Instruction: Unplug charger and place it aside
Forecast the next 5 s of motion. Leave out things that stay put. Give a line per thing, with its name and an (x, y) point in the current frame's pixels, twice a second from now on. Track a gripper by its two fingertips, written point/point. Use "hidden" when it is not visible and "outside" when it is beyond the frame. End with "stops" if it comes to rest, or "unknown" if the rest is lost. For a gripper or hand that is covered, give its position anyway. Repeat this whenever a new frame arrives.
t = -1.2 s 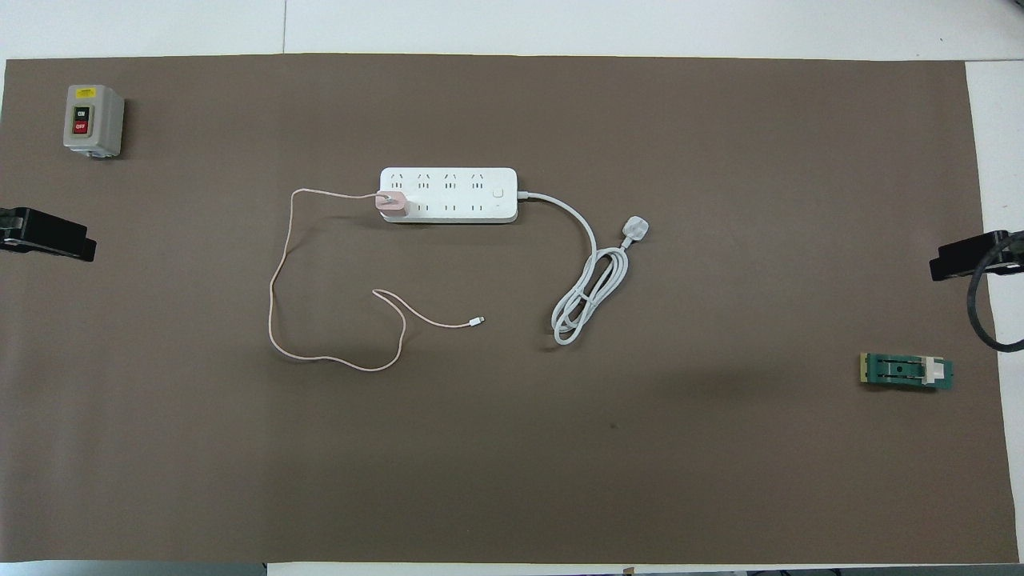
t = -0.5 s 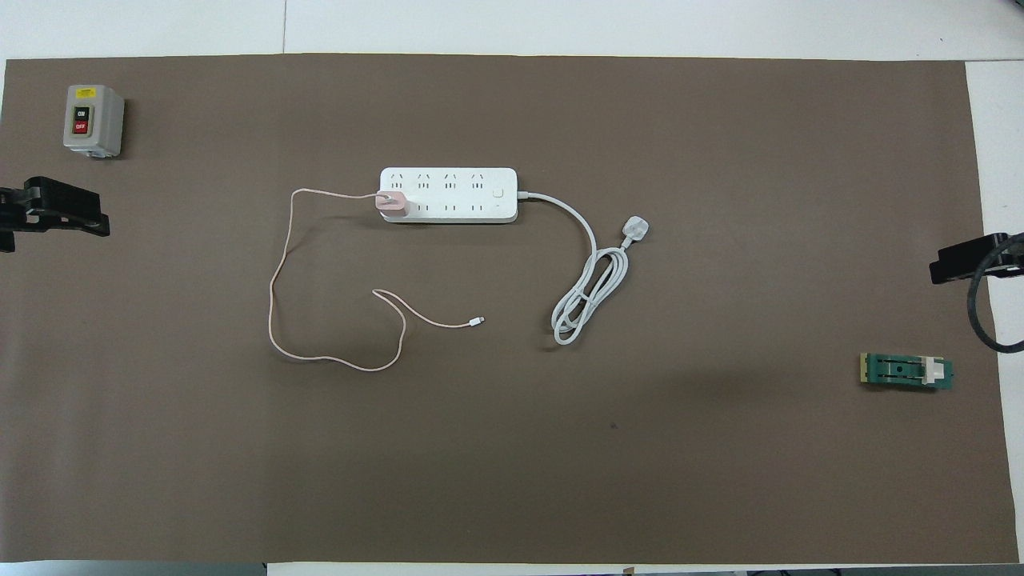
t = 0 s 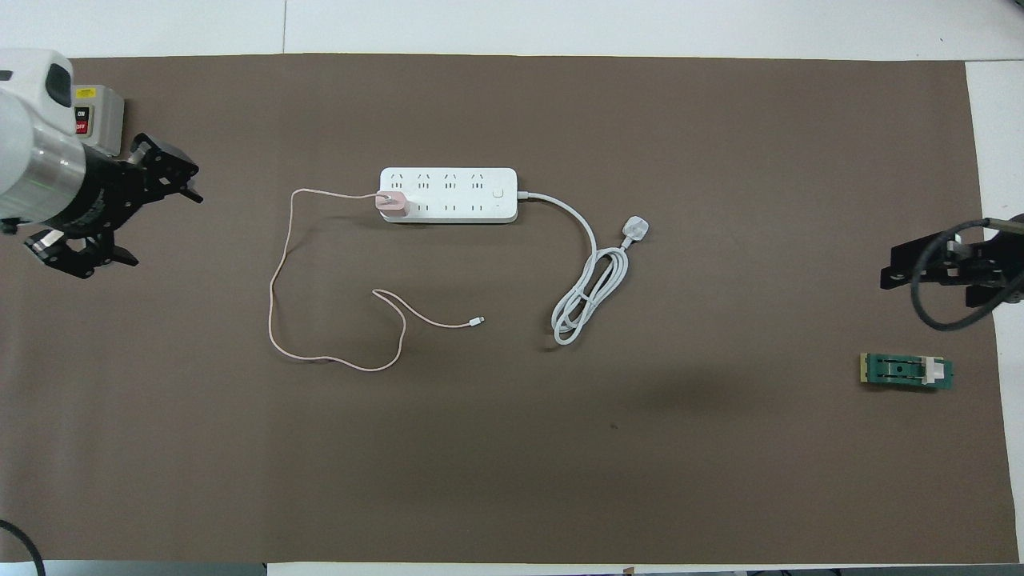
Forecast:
robot's left gripper: (191, 196)/(131, 254) (281, 170)/(255, 235) (334, 166)/(323, 226) (376, 176)/(371, 232) (380, 169)/(377, 225) (389, 169)/(386, 225) (394, 179)/(391, 223) (396, 193)/(394, 212) stops
robot's right gripper: (965, 295)/(885, 279) (765, 297)/(717, 247) (612, 287)/(591, 226) (526, 257)/(521, 200) (491, 219)/(488, 164) (489, 219)/(487, 166) (483, 223)/(479, 170) (496, 219)/(491, 166) stops

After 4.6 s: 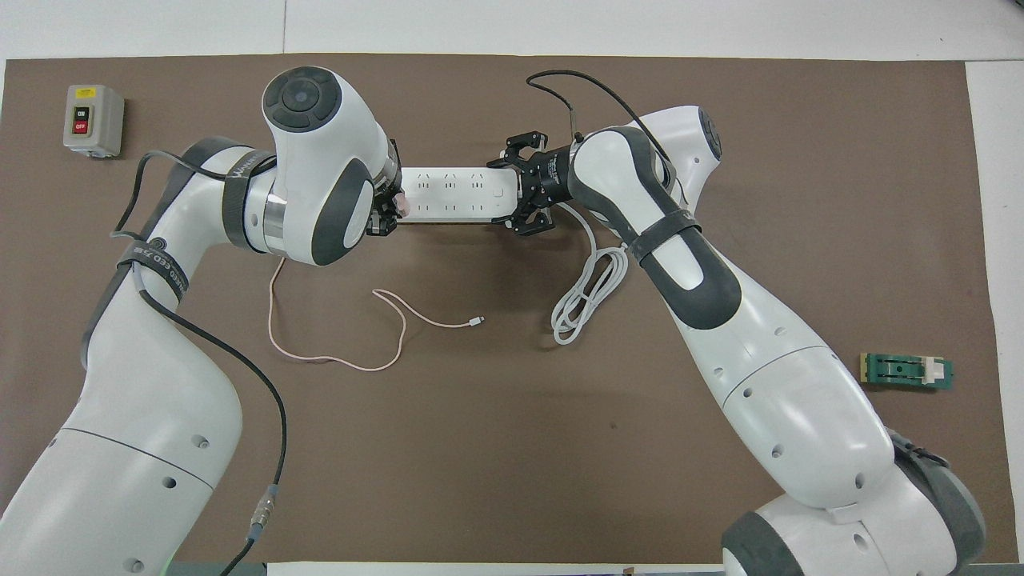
pink charger with cable: (392, 203) (389, 202) (379, 202) (326, 227) (262, 261) (194, 305) (154, 316) (149, 310) stops
robot's left gripper: (396, 194)/(394, 212) (393, 191)/(391, 210) (383, 189)/(378, 208) (358, 213)/(342, 227) (260, 270)/(238, 276) (217, 310)/(195, 311) (182, 317)/(132, 320) (149, 300)/(82, 306) (79, 280)/outside (42, 277)/outside (78, 266)/outside
robot's right gripper: (494, 219)/(489, 169) (494, 219)/(489, 169) (494, 219)/(489, 169) (495, 220)/(490, 166) (493, 208)/(489, 153) (552, 210)/(538, 148) (665, 243)/(623, 185) (870, 234)/(798, 204) (1009, 212)/(922, 220) outside/(992, 259) outside/(977, 278)

